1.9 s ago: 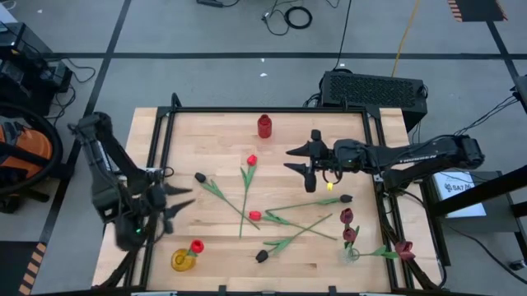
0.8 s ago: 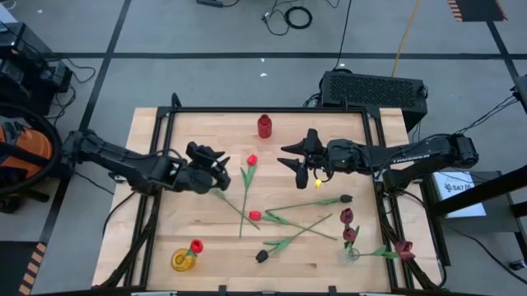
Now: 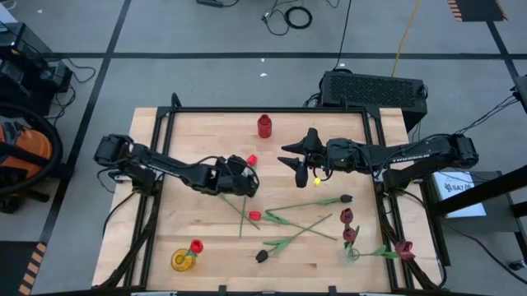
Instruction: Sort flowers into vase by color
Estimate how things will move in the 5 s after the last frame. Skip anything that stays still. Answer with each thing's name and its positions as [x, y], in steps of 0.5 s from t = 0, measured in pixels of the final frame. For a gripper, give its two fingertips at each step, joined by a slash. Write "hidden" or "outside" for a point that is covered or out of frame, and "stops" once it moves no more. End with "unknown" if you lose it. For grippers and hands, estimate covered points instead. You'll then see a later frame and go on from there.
red tulip: [247, 189] [247, 189] [247, 186] [243, 178] [236, 163] [245, 163] [251, 165] [250, 165] [251, 167] [250, 166] [249, 160]
black tulip: [222, 197] [222, 197] [223, 197] [224, 196] [201, 212] stops
robot's left gripper: [245, 165]/[255, 173] [243, 169]/[252, 175] [245, 169]/[250, 173] [248, 165]/[250, 166] [240, 153]/[240, 154] [244, 146]/[244, 147] [254, 156]/[254, 157] [249, 161]/[249, 162] [252, 163]/[252, 164] [251, 166]/[252, 171] [237, 177]/[240, 193]
robot's right gripper: [278, 158]/[281, 149] [278, 158]/[281, 149] [279, 159]/[282, 149] [279, 159]/[282, 150] [270, 173]/[271, 162] [250, 182]/[249, 171] [247, 187]/[245, 176] [248, 191]/[246, 180] [247, 187]/[245, 180] [246, 183]/[246, 183] [247, 176]/[247, 176]

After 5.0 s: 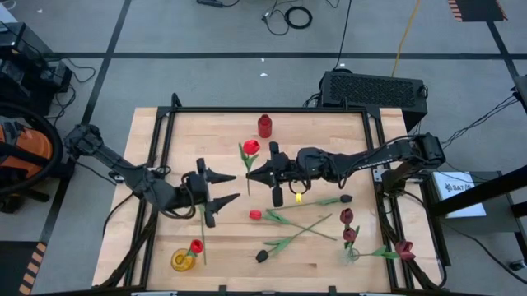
red tulip: [249, 160] [245, 163] [245, 163] [226, 171] [208, 180] [192, 189] [180, 199] [180, 201] [181, 209] [180, 218] [179, 225]
robot's left gripper: [237, 177]/[240, 193] [239, 173]/[244, 189] [247, 168]/[252, 183] [249, 170]/[252, 178] [242, 180]/[242, 181] [193, 204]/[193, 205] [180, 212]/[179, 212] [181, 214]/[181, 215] [183, 224]/[183, 225] [182, 235]/[182, 235] [182, 241]/[182, 241]
robot's right gripper: [247, 176]/[247, 176] [246, 175]/[246, 175] [246, 176]/[246, 176] [246, 176]/[246, 176] [247, 184]/[247, 180] [248, 191]/[247, 182] stops

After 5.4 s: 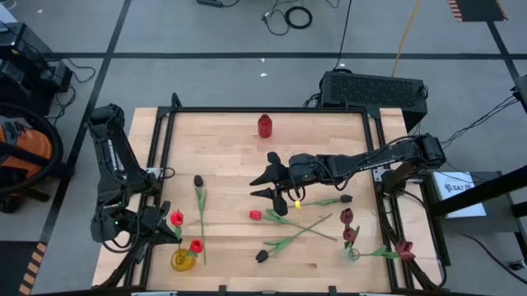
red tulip: [178, 230] [180, 222] [182, 214] [183, 214] [183, 214] [183, 214] [177, 223] [175, 228] stops
robot's left gripper: [181, 242]/[181, 243] [183, 233]/[180, 241] [177, 240]/[172, 250] [184, 231]/[181, 241] [181, 235]/[176, 245] [189, 231]/[186, 241] [184, 241]/[184, 242] [185, 249]/[184, 250] [187, 244]/[184, 252] [179, 231]/[174, 241] [162, 230]/[153, 239]
robot's right gripper: [251, 193]/[250, 185] [254, 195]/[254, 187] [268, 202]/[267, 194] [267, 203]/[266, 195] [266, 203]/[266, 195] [266, 202]/[266, 194] [266, 202]/[266, 194] [266, 202]/[266, 194] [267, 202]/[266, 194] [272, 204]/[271, 197] [280, 214]/[279, 206]

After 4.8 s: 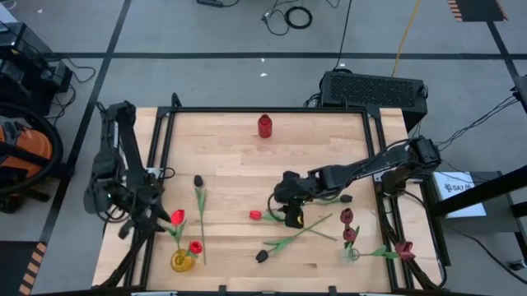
red tulip: [288, 224] [288, 224] [288, 225] [288, 226] [288, 226] [288, 224] [272, 209] [245, 184] [225, 168] [215, 169] [208, 170]
robot's left gripper: [173, 223]/[166, 232] [168, 213]/[161, 222] [176, 174]/[173, 184] [186, 168]/[188, 178] [192, 162]/[195, 171] [197, 161]/[201, 171] [197, 162]/[201, 171] [198, 160]/[202, 170] [208, 175]/[209, 188] [216, 172]/[217, 185] [217, 171]/[218, 184]
robot's right gripper: [278, 210]/[278, 202] [285, 215]/[286, 208] [289, 221]/[289, 213] [289, 224]/[289, 217] [286, 228]/[286, 221] [287, 224]/[287, 221] [279, 218]/[279, 218] [252, 184]/[252, 183] [229, 171]/[229, 171] [221, 172]/[221, 172] [210, 177]/[210, 176]

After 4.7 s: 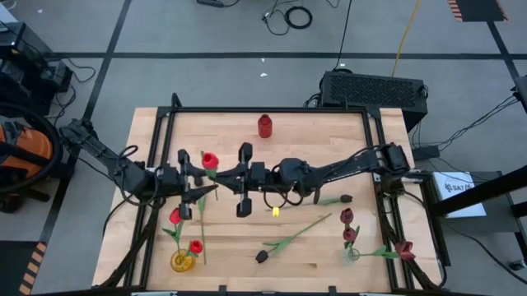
red tulip: [175, 229] [175, 229] [175, 229] [173, 229] [167, 231] [165, 234] [169, 235] [170, 231] [171, 229] [174, 229] [180, 230]
red tulip: [211, 169] [207, 170] [201, 174] [152, 179] [146, 188] [136, 202] [128, 220] [141, 248] [155, 268] [166, 261] [167, 263]
robot's left gripper: [217, 173]/[218, 186] [216, 171]/[217, 183] [211, 182]/[211, 183] [173, 196]/[173, 196] [157, 199]/[157, 199] [178, 223]/[177, 223] [149, 233]/[149, 234] [149, 263]/[149, 264] [170, 266]/[170, 267] [175, 264]/[175, 265] [177, 262]/[177, 263]
robot's right gripper: [213, 175]/[213, 175] [209, 177]/[209, 176] [210, 182]/[210, 175] [233, 190]/[233, 174] [250, 202]/[249, 186] [252, 204]/[251, 189] stops

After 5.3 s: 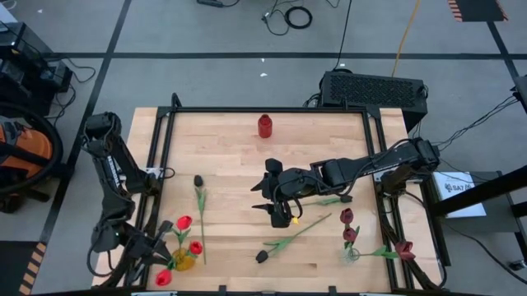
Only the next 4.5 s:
red tulip: [168, 270] [179, 266] stops
robot's left gripper: [176, 267]/[175, 268] [180, 262]/[175, 270] [160, 256]/[152, 266] [172, 200]/[170, 211] [189, 189]/[190, 198] [210, 186]/[214, 192] [208, 196]/[213, 201] [205, 203]/[210, 206] [197, 209]/[203, 212] [199, 208]/[205, 210]
robot's right gripper: [253, 206]/[252, 191] [253, 206]/[252, 191] [253, 206]/[252, 191] [259, 208]/[258, 193] [262, 210]/[261, 196] stops

